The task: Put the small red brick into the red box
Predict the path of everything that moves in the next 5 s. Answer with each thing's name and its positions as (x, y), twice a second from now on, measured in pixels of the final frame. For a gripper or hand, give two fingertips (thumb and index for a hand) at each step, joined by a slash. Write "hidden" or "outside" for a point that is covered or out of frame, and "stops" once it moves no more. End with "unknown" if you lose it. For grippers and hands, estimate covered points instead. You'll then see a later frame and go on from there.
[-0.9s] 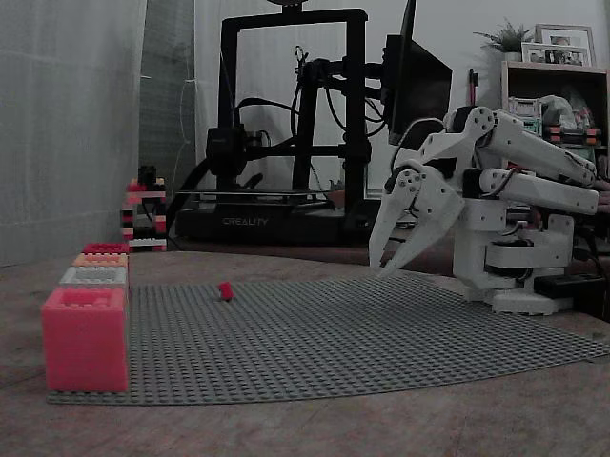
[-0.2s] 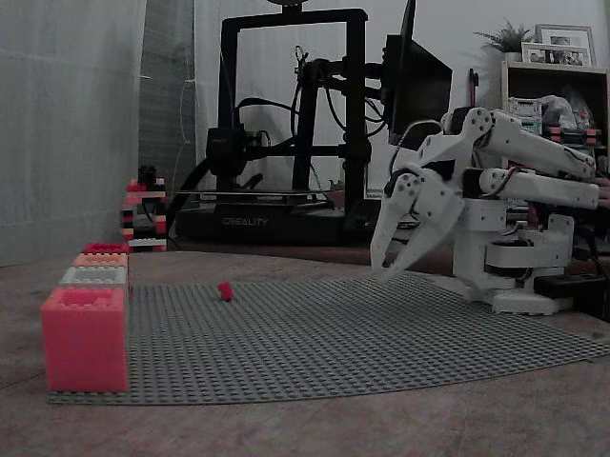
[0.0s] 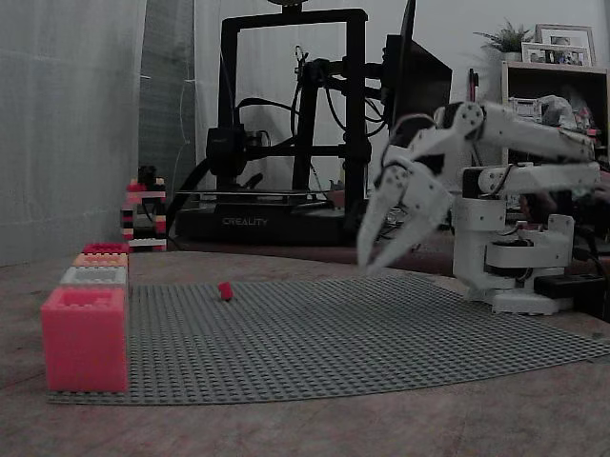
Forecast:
small red brick: (225, 291) (225, 291) (225, 291) (225, 291) (225, 291) (226, 291) (212, 275) (150, 215) (112, 215) hidden hidden
human hand on the left: (536, 200)/(528, 197) (518, 177)/(510, 182) (501, 177)/(495, 184) (499, 179)/(491, 186) (497, 182)/(490, 189) (496, 185)/(488, 192) (496, 185)/(487, 191) outside outside outside (481, 150)/(475, 153)
human hand on the right: (600, 181)/(593, 177) (581, 149)/(570, 152) (561, 144)/(549, 148) (558, 145)/(546, 150) (555, 146)/(543, 151) (553, 148)/(540, 153) (552, 148)/(539, 153) (551, 147)/(539, 154) (548, 147)/(536, 157) (547, 148)/(534, 158) (557, 139)/(543, 150)
gripper: (367, 271)/(367, 271) (287, 242)/(277, 235) (232, 258)/(218, 252) (237, 276)/(219, 272) (234, 284)/(217, 281) (231, 295)/(216, 292) (223, 290)/(218, 288) (148, 223)/(143, 219) (101, 215)/(98, 210) (106, 244)/(102, 238) (110, 243)/(109, 240)

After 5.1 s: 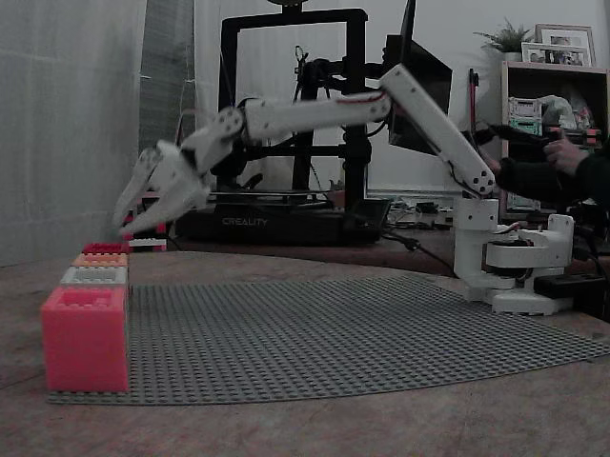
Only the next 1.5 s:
human hand on the left: (481, 150)/(475, 153) (530, 181)/(520, 186) outside outside
human hand on the right: (559, 137)/(545, 149) (591, 152)/(579, 156) (599, 181)/(588, 182) outside
gripper: (119, 227)/(119, 227) (279, 250)/(279, 250) (369, 280)/(369, 280) (376, 271)/(376, 271)

